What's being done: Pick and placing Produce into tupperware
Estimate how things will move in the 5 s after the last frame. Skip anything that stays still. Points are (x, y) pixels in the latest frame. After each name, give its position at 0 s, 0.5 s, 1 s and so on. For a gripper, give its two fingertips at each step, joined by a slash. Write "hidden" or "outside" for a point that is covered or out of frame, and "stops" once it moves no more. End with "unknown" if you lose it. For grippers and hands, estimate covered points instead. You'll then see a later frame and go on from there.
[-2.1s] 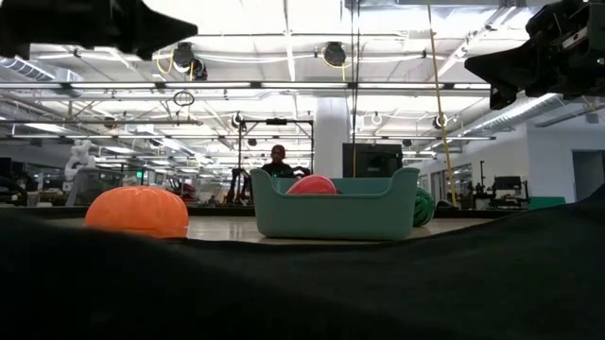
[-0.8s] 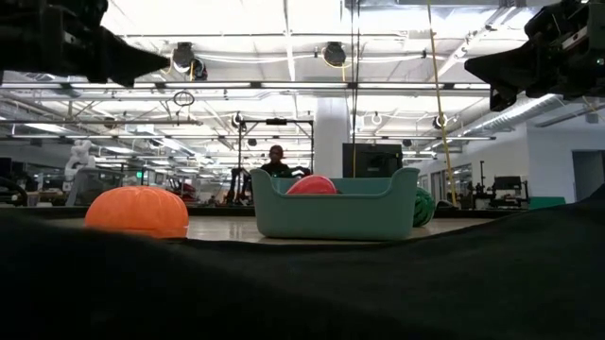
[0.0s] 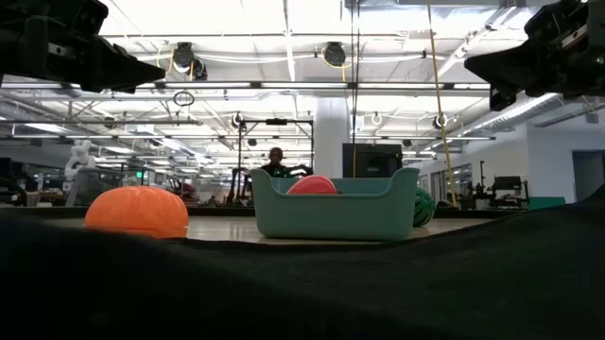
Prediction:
robot's right gripper: (469, 82)/(469, 82) (455, 59)/(455, 59) (414, 49)/(414, 49) (379, 56)/(379, 56) (376, 77)/(376, 77) (399, 107)/(399, 107) (404, 118)/(404, 118) (411, 117)/(411, 117) (406, 133)/(406, 133) (392, 128)/(403, 136) (391, 132)/(413, 144)

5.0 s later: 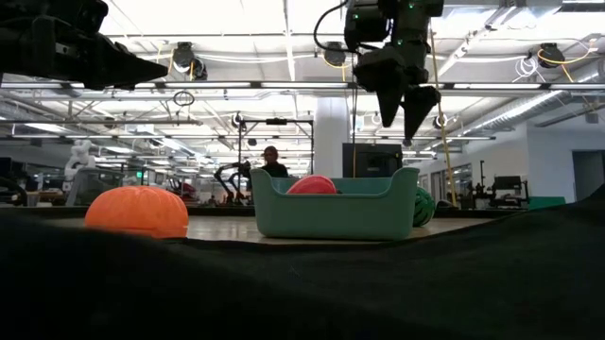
green toy watermelon: (414, 206) (414, 206) (414, 206) (414, 206) (413, 206) (412, 206) (411, 206) (401, 181) (390, 150) (379, 119) (372, 59)
robot's right gripper: (391, 132)/(413, 144) (404, 167)/(429, 177) (392, 167)/(419, 178) (394, 184)/(423, 194) (397, 204)/(425, 213) (393, 207)/(419, 216) (396, 208)/(417, 215) (391, 197)/(411, 206) (387, 161)/(405, 172) (373, 113)/(386, 130) (370, 44)/(377, 74)

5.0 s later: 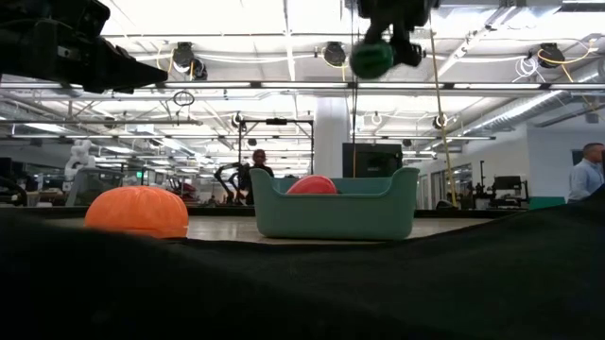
green toy watermelon: (372, 59) (372, 25) (363, 16) (360, 57) (350, 79) (351, 101) (357, 135) (363, 157) (364, 160) (357, 157) (361, 173)
robot's right gripper: (370, 44)/(377, 74) (376, 10)/(375, 44) (379, 0)/(366, 34) (369, 41)/(353, 70) (355, 68)/(344, 99) (347, 94)/(342, 126) (359, 130)/(344, 153) (371, 151)/(352, 170) (371, 161)/(348, 169) (366, 152)/(341, 160) (374, 190)/(348, 192)

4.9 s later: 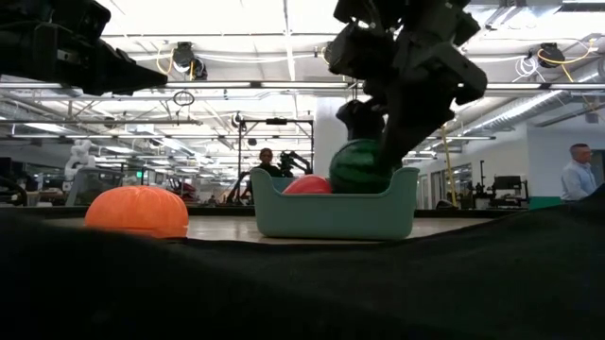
green toy watermelon: (361, 171) (363, 181) (365, 192) (369, 199) (375, 200) (369, 200) stops
teal plastic container: (335, 205) (339, 205) (343, 205) (347, 205) stops
robot's right gripper: (370, 172)/(345, 177) (378, 204)/(350, 204) (374, 200)/(353, 207) (376, 201)/(352, 209) (367, 189)/(344, 199) (361, 173)/(341, 179) (347, 135)/(328, 143) (329, 146)/(328, 146) (351, 177)/(351, 177) (361, 189)/(361, 189) (373, 197)/(373, 197)

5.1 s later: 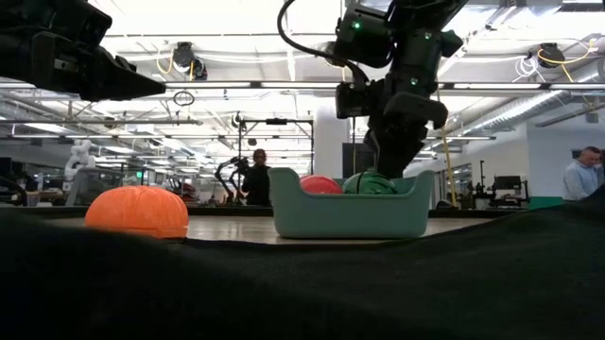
robot's right gripper: (375, 197)/(375, 197) (375, 197)/(375, 197) (364, 171)/(364, 171) (361, 86)/(361, 86) outside outside (435, 47)/(435, 47) (443, 49)/(443, 49) (455, 50)/(455, 50) (453, 73)/(453, 73) (452, 82)/(452, 82)

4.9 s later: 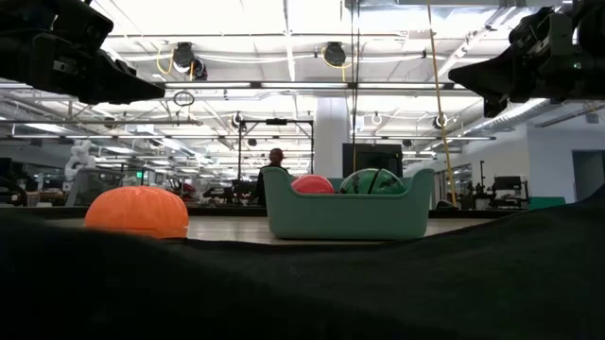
robot's left gripper: (164, 94)/(163, 93) (165, 83)/(163, 82) (175, 40)/(173, 38) (198, 27)/(196, 25) (194, 20)/(191, 17) (212, 16)/(209, 13) outside (264, 35)/outside (219, 98)/(148, 20) (207, 97)/(115, 11) (194, 179)/(81, 126)
robot's right gripper: (452, 80)/(452, 80) (452, 83)/(452, 83) (452, 88)/(452, 88) (452, 93)/(452, 93) (452, 96)/(452, 96) (452, 96)/(452, 96) (453, 98)/(453, 98) (452, 101)/(452, 101) (452, 103)/(452, 103) (452, 104)/(452, 104) (452, 109)/(452, 109)

